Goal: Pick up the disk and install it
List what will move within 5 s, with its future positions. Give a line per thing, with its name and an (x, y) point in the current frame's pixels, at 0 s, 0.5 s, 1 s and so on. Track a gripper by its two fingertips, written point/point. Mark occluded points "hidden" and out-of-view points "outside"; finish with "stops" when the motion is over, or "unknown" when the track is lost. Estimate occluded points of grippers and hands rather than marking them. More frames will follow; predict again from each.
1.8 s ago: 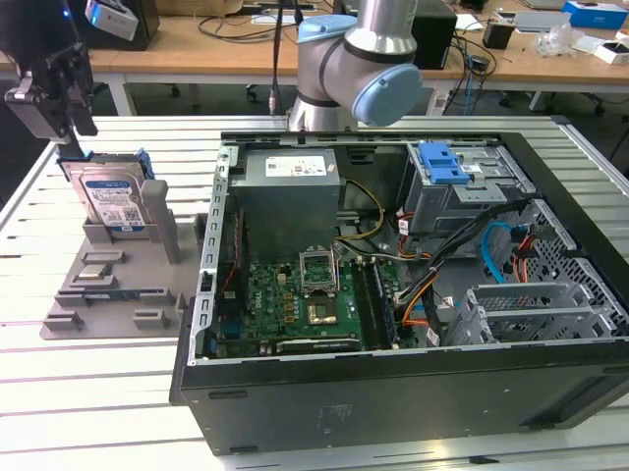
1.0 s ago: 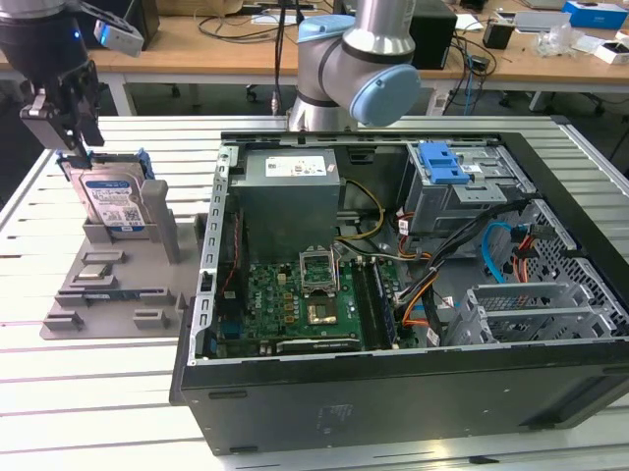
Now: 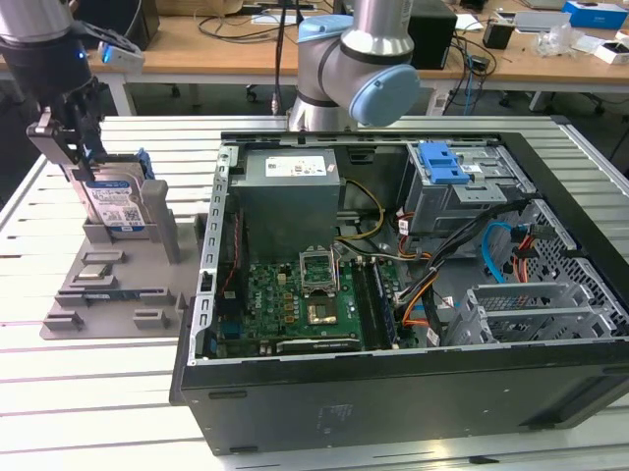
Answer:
hard disk in blue caddy: (112, 195) (112, 195) (112, 195) (112, 195) (112, 195) (111, 192) (110, 187) (108, 181) (106, 173) (103, 163) (99, 149)
gripper: (98, 159)/(86, 179) (101, 166)/(90, 187) (104, 167)/(93, 187) (105, 167)/(94, 187) (103, 169)/(92, 189) (103, 169)/(93, 189) (98, 164)/(91, 177) (96, 158)/(89, 170) (93, 150)/(86, 163) (88, 137)/(80, 149) (81, 119)/(73, 131)

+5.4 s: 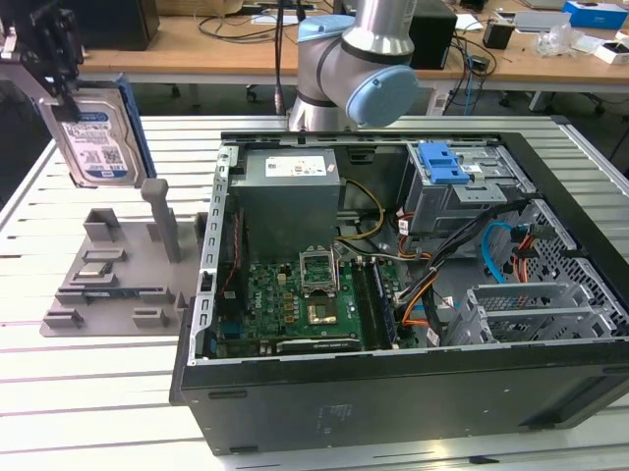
hard disk in blue caddy: (95, 136) (90, 122) (85, 108) (79, 92) (72, 73) (66, 56) (61, 41) (72, 41) (83, 41) (117, 41) (142, 41)
gripper: (77, 108)/(69, 120) (71, 93)/(62, 104) (64, 76)/(54, 87) (57, 58)/(47, 69) (49, 38)/(38, 48) (38, 11)/(26, 20) (34, 1)/(21, 10) (37, 1)/(24, 9) (59, 1)/(48, 10) (96, 1)/(86, 10) (121, 2)/(113, 10)

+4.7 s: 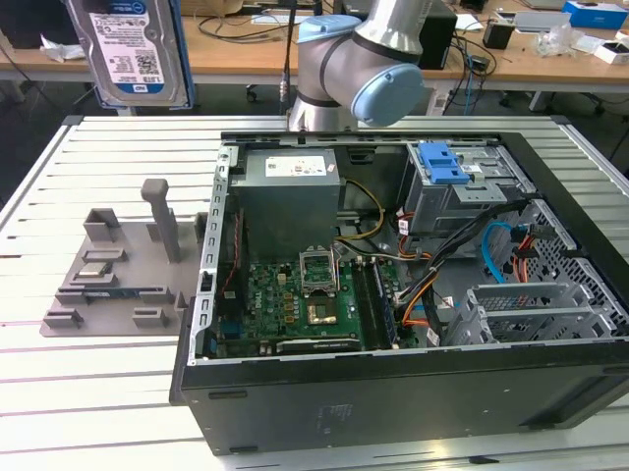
hard disk in blue caddy: (131, 41) (149, 41) (167, 41) (191, 41) (211, 41) (231, 41) (247, 41) (257, 45) (257, 52) (256, 59) (255, 64)
gripper: (104, 1)/(94, 10) (130, 2)/(123, 10) (149, 2)/(142, 11) (172, 2)/(166, 11) (193, 3)/(188, 11) (215, 3)/(211, 12) (237, 4)/(234, 12) (239, 6)/(236, 15) (237, 15)/(234, 24) (236, 21)/(233, 31) (236, 24)/(232, 35)

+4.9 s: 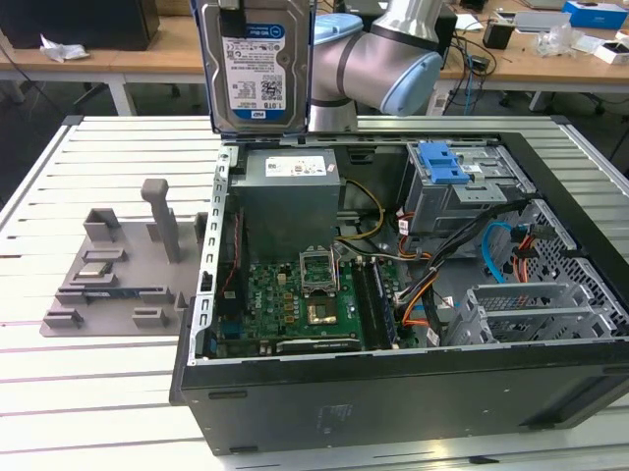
hard disk in blue caddy: (255, 64) (255, 67) (255, 69) (255, 72) (255, 75) (255, 79) (255, 84) (255, 89) (255, 93) (254, 99) (254, 107)
gripper: (236, 24)/(232, 34) (236, 26)/(232, 37) (235, 28)/(232, 39) (235, 31)/(232, 43) (235, 35)/(231, 46) (234, 38)/(231, 50) (234, 41)/(230, 53) (233, 46)/(230, 58) (232, 52)/(229, 65) (231, 60)/(227, 74) (230, 67)/(226, 82)

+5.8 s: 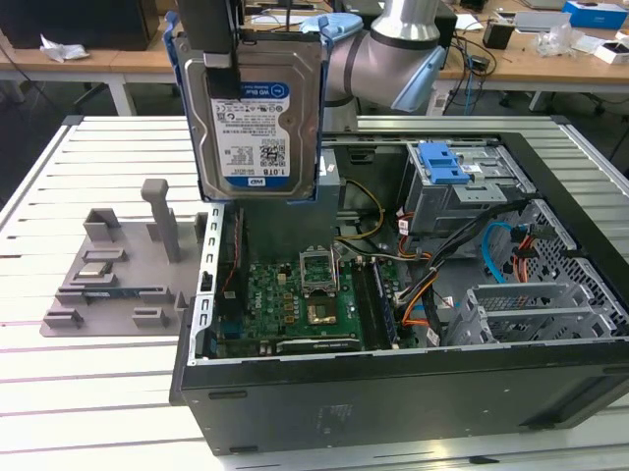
hard disk in blue caddy: (253, 120) (251, 130) (251, 138) (250, 149) (256, 157) (271, 163) (286, 168) (301, 174) (340, 175) (379, 175) (409, 175)
gripper: (228, 78)/(223, 95) (227, 86)/(222, 104) (226, 94)/(221, 113) (224, 101)/(219, 121) (222, 114)/(217, 136) (223, 123)/(218, 146) (238, 126)/(234, 150) (276, 128)/(275, 151) (309, 128)/(311, 151) (356, 128)/(361, 151) (387, 128)/(394, 150)

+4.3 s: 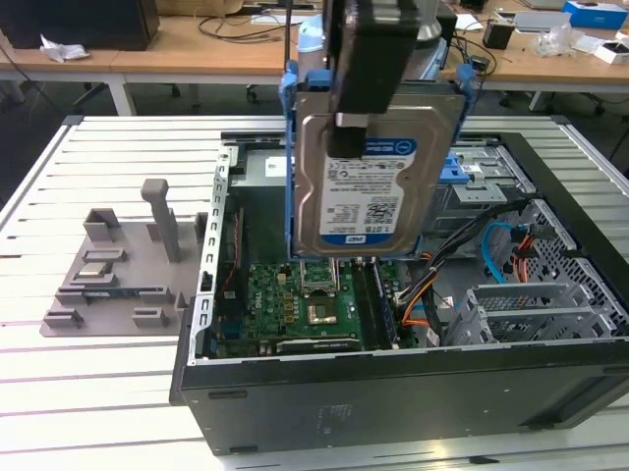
hard disk in blue caddy: (367, 175) (397, 175) (426, 175) (455, 175) (482, 175) (509, 175) (533, 180) (543, 188) (553, 197) (562, 207) (571, 216)
gripper: (339, 128)/(342, 151) (375, 128)/(381, 150) (408, 128)/(416, 151) (433, 128)/(443, 150) (460, 128)/(472, 151) (488, 129)/(503, 151) (511, 134)/(527, 157) (524, 148)/(541, 172) (530, 145)/(546, 172) (552, 158)/(569, 184) (565, 171)/(582, 196)

